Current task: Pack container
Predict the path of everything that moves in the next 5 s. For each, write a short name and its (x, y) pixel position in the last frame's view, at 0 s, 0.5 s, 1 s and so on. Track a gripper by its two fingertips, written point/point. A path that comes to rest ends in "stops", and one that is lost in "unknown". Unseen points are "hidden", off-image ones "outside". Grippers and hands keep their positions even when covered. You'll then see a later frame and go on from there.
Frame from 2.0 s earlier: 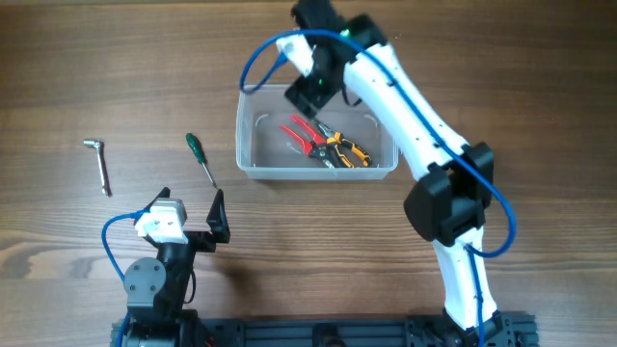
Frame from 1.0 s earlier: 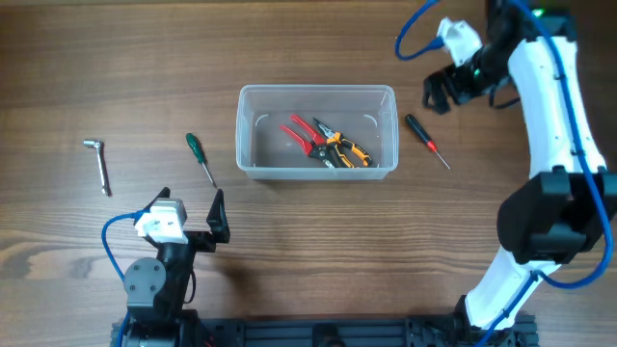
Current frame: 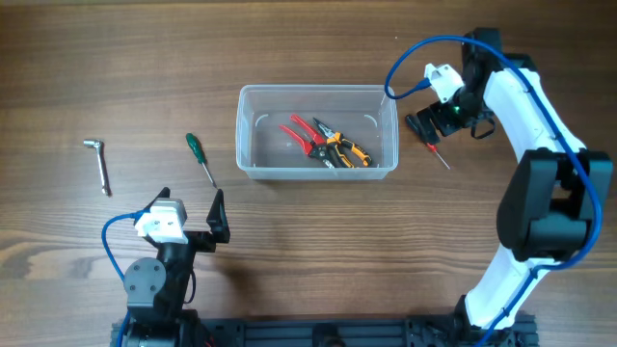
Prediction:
red and black screwdriver: (425, 139) (425, 139) (425, 139) (436, 137) (445, 135) (446, 134) (446, 135) (449, 134) stops
robot's right gripper: (421, 137)/(457, 119) (417, 136)/(452, 117) (412, 137)/(447, 117) (420, 135)/(457, 117) (437, 129)/(478, 121) (431, 130)/(470, 119) (434, 128)/(466, 117) (442, 126)/(456, 121) (439, 126)/(454, 121) (440, 130)/(453, 127) (443, 130)/(451, 127)

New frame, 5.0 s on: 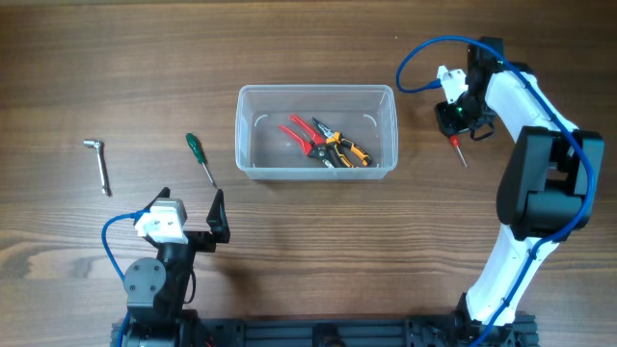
red and black screwdriver: (451, 135) (456, 114) (462, 93) (391, 82) (317, 100) (299, 112) (303, 125) (313, 120) (313, 120) (312, 131) (309, 133)
robot's right gripper: (443, 130)/(451, 127) (445, 129)/(450, 128) (454, 91)/(459, 89) (384, 69)/(389, 66) (299, 104)/(301, 99) (292, 113)/(294, 108) (295, 129)/(298, 125) (305, 121)/(308, 117) (305, 121)/(308, 117) (305, 131)/(308, 126) (299, 139)/(315, 118)

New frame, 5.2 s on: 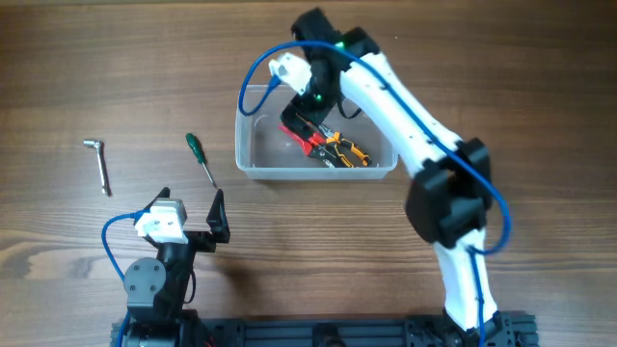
robot's left gripper: (169, 190)/(219, 192) (169, 190)/(219, 192) (169, 190)/(219, 192) (169, 190)/(219, 192) (173, 190)/(223, 193) (125, 177)/(184, 173) (121, 135)/(179, 130) (138, 124)/(184, 100) (152, 143)/(192, 115) (164, 150)/(205, 126) (171, 141)/(212, 122)
robot's right gripper: (292, 129)/(316, 96) (428, 33)/(489, 5) (563, 56)/outside (546, 75)/(598, 97) (550, 67)/(602, 89) stops

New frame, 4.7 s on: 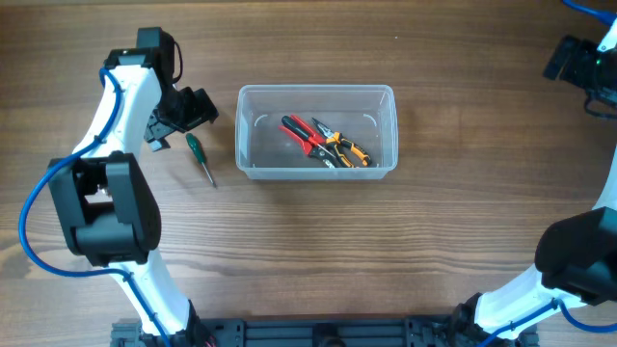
robot's left gripper: (171, 145)/(210, 122) (171, 142)/(214, 128) (177, 156)/(214, 132) (175, 153)/(214, 132) (177, 158)/(216, 138) (177, 155)/(215, 133) (179, 163)/(217, 141) (181, 164)/(218, 143) (180, 165)/(218, 143) (191, 159)/(208, 149) (194, 157)/(204, 151)

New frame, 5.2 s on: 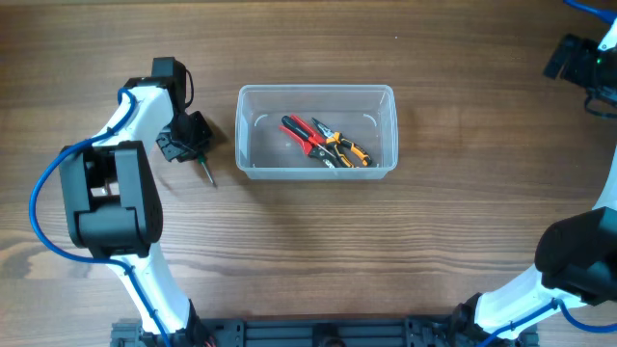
green screwdriver: (200, 158) (200, 158) (195, 146) (201, 131) (246, 99) (265, 112) (277, 137) hidden hidden (280, 165) (274, 164)
robot's left gripper: (195, 157)/(204, 151) (197, 156)/(202, 153) (197, 155)/(201, 153) (183, 120)/(187, 119) (233, 95)/(237, 93) (301, 103)/(305, 103) (305, 105)/(306, 103) (301, 128)/(301, 125) (302, 138)/(303, 133) (303, 136)/(309, 112) (246, 88)/(262, 49)

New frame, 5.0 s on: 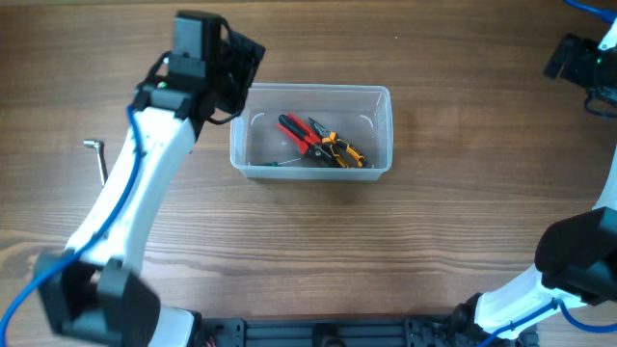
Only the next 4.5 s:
robot's left gripper: (246, 88)/(262, 49) (137, 122)/(159, 69) (30, 189)/(66, 137) (60, 171)/(111, 152) (90, 168)/(134, 154) (70, 171)/(114, 153) (79, 171)/(121, 154) (81, 174)/(123, 157) stops

